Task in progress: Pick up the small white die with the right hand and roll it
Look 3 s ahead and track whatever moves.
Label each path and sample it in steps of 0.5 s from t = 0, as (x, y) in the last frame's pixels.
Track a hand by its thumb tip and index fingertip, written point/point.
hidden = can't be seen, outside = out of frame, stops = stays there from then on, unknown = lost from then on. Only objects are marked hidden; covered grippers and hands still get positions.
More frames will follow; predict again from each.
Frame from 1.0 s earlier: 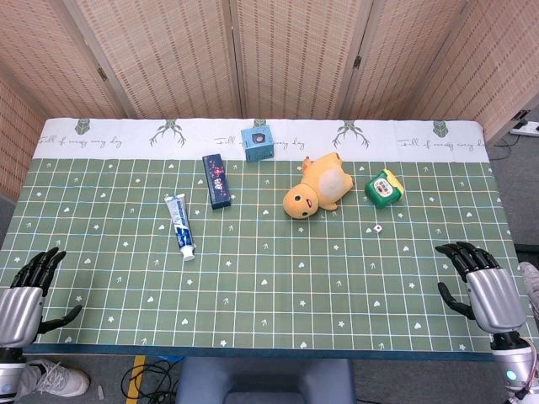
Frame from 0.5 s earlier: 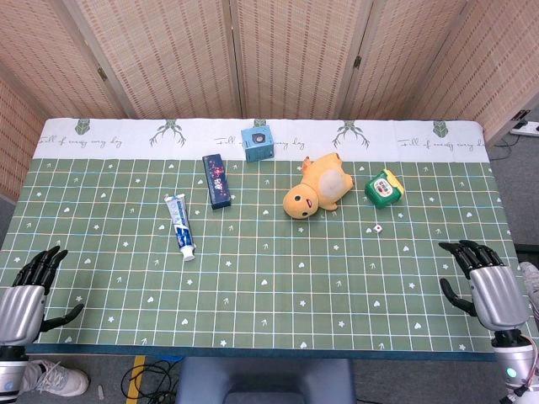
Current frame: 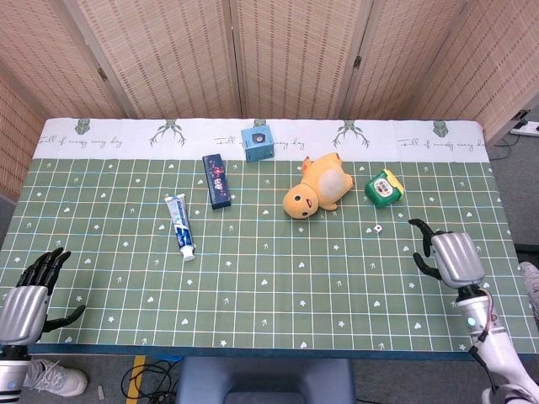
small white die: (377, 228) (377, 228) (377, 228) (377, 228) (367, 228) (328, 225) (302, 221)
left robot hand: (85, 306)/(70, 252) (77, 309)/(62, 256) (75, 311)/(59, 258) stops
right robot hand: (414, 254)/(409, 221) (382, 239)/(376, 215) (376, 235)/(373, 220) (376, 234)/(374, 225) (367, 234)/(365, 224) (339, 233)/(333, 213) (355, 229)/(345, 188)

